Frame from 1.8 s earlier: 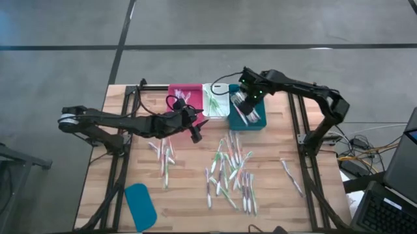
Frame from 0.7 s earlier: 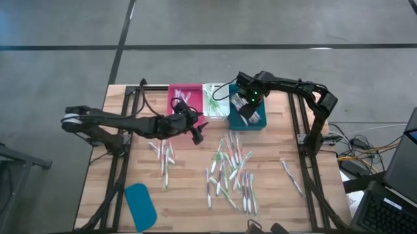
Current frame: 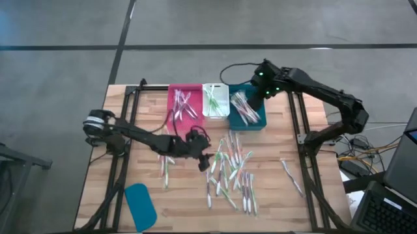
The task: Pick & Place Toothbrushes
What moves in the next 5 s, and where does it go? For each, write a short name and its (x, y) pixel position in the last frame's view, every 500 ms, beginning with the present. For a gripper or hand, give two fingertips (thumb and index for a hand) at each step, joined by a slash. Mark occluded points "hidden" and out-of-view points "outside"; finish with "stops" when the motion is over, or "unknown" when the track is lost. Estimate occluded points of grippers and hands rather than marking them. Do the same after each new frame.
green wrapped toothbrush: (216, 156) (216, 156) (216, 155) (215, 146) (215, 130) (217, 106) (218, 89) (217, 93) (217, 97) stops
robot's left gripper: (211, 145)/(214, 154) (214, 151)/(218, 159) (212, 152)/(216, 158) (212, 148)/(213, 149) (212, 127)/(213, 128) (221, 105)/(222, 106) (214, 94)/(215, 94) (213, 97)/(214, 97) (212, 98)/(217, 100) (219, 106)/(224, 109) (218, 125)/(222, 131)
robot's right gripper: (250, 100)/(255, 95) (255, 97)/(258, 93) (254, 98)/(256, 95) (255, 99)/(256, 97) (251, 101)/(252, 100) (250, 109)/(251, 107) (252, 104)/(253, 102) (253, 103)/(254, 102) (253, 103)/(254, 101) (252, 104)/(254, 101) (255, 111)/(256, 108)

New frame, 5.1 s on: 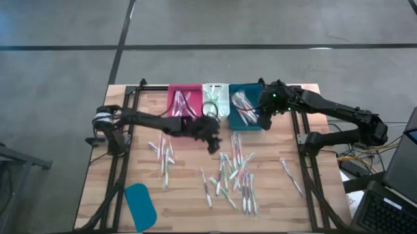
red wrapped toothbrush: (239, 174) (239, 174) (239, 174) (239, 174) (240, 173) (241, 173) (245, 169) (249, 137) (251, 102) (249, 96) (249, 100)
robot's left gripper: (219, 133)/(222, 139) (199, 147)/(202, 154) (179, 139)/(184, 146) (177, 140)/(182, 146) (172, 139)/(177, 145) (173, 139)/(177, 145) (173, 139)/(177, 145) (174, 137)/(178, 142) (174, 135)/(179, 140) (175, 133)/(180, 138) (175, 130)/(180, 135)
robot's right gripper: (254, 113)/(256, 110) (252, 121)/(252, 120) (249, 149)/(248, 148) (245, 167)/(244, 165) (240, 178)/(236, 172) (240, 180)/(237, 175) (243, 177)/(242, 176) (245, 141)/(244, 141) (253, 100)/(252, 100) (251, 95)/(251, 95) (247, 104)/(247, 104)

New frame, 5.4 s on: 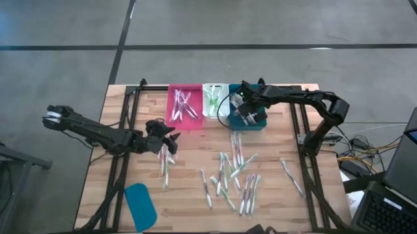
purple wrapped toothbrush: (207, 189) (207, 189) (207, 189) (207, 189) (206, 189) (205, 187) (199, 162) (187, 126) (182, 100) stops
robot's left gripper: (175, 128)/(180, 133) (176, 131)/(181, 136) (183, 145)/(185, 152) (203, 176)/(199, 182) (207, 187)/(201, 192) (204, 186)/(200, 189) (192, 165)/(192, 165) (188, 127)/(188, 127) (184, 100)/(184, 100) (185, 98)/(184, 98) (187, 100)/(184, 102)
robot's right gripper: (247, 108)/(245, 105) (248, 114)/(246, 108) (248, 121)/(247, 118) (248, 120)/(248, 118) (248, 121)/(248, 117) (249, 121)/(248, 118) (249, 121)/(249, 120) (249, 123)/(249, 121) (247, 122)/(247, 121) (245, 119)/(245, 118) (245, 116)/(245, 116)

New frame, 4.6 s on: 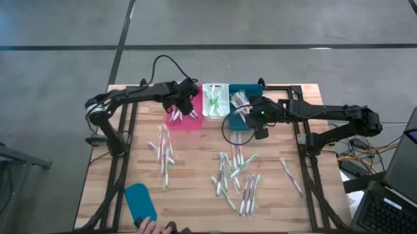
green wrapped toothbrush: (244, 166) (244, 166) (244, 166) (244, 166) (244, 166) (244, 166) (244, 167) (242, 163) (236, 141) (227, 116) (219, 99)
robot's left gripper: (185, 98)/(184, 98) (187, 100)/(184, 102) (192, 105)/(191, 110) (193, 109)/(194, 112) (207, 124)/(208, 126) (206, 126)/(207, 129) (206, 127)/(207, 130) (206, 127)/(207, 130) (207, 123)/(208, 125) (199, 120)/(200, 123) (192, 119)/(193, 122)
robot's right gripper: (245, 118)/(245, 118) (245, 116)/(245, 115) (246, 119)/(246, 119) (249, 141)/(248, 141) (247, 163)/(247, 162) (244, 170)/(242, 164) (245, 171)/(243, 167) (246, 172)/(246, 172) (241, 147)/(241, 147) (231, 116)/(231, 116) (219, 100)/(219, 100)

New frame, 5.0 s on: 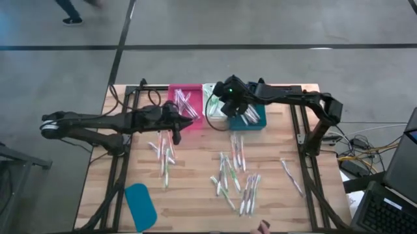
hand on the right: (245, 233)/(251, 230) (228, 227)/(237, 226) (230, 226)/(240, 225) (235, 229)/(246, 227) outside outside outside outside outside outside outside
robot's right gripper: (219, 100)/(219, 100) (216, 100)/(216, 100) (216, 99)/(214, 98) (224, 98)/(221, 95) (224, 101)/(224, 101) (241, 131)/(241, 130) (265, 158)/(265, 158) (272, 170)/(272, 170) (282, 174)/(282, 174) (291, 176)/(292, 174) (293, 177)/(298, 173)

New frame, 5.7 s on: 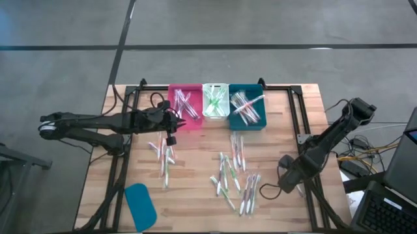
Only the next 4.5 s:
purple wrapped toothbrush: (292, 177) (292, 177) (288, 175) (277, 169) (266, 163) (242, 151) (220, 141) (213, 136) (212, 132) (212, 131)
robot's left gripper: (185, 121)/(185, 123) (185, 121)/(186, 123) (185, 121)/(186, 123) (185, 121)/(185, 123) (185, 121)/(186, 124) (193, 128)/(193, 135) (206, 132)/(205, 140) (215, 132)/(214, 141) (215, 133)/(215, 137) (213, 129)/(212, 130)
robot's right gripper: (292, 181)/(295, 179) (291, 178)/(293, 175) (289, 180)/(294, 175) (287, 183)/(290, 180) (276, 170)/(277, 170) (236, 153)/(236, 152) (217, 141)/(217, 140) (212, 135)/(212, 135) (210, 133)/(210, 133) (218, 135)/(219, 128)

